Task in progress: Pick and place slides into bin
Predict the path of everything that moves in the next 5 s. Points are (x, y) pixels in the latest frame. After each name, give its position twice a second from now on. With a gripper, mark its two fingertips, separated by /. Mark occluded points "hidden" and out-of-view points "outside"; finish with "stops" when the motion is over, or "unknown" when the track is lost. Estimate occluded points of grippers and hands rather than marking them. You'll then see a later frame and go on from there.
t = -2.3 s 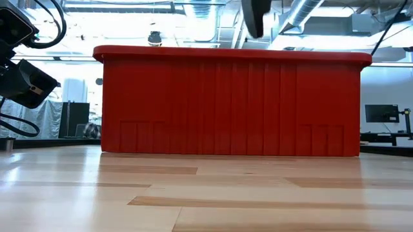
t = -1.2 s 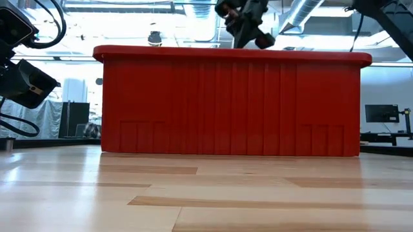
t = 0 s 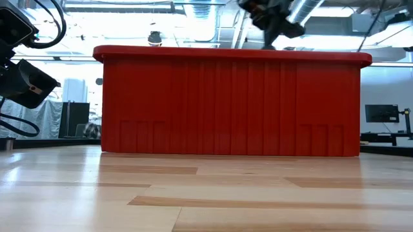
robot's right gripper: (265, 44)/(265, 44) (274, 61)/(274, 61) (260, 79)/(260, 79) (258, 84)/(258, 84) (248, 81)/(258, 86) (240, 77)/(253, 84) outside outside outside outside outside

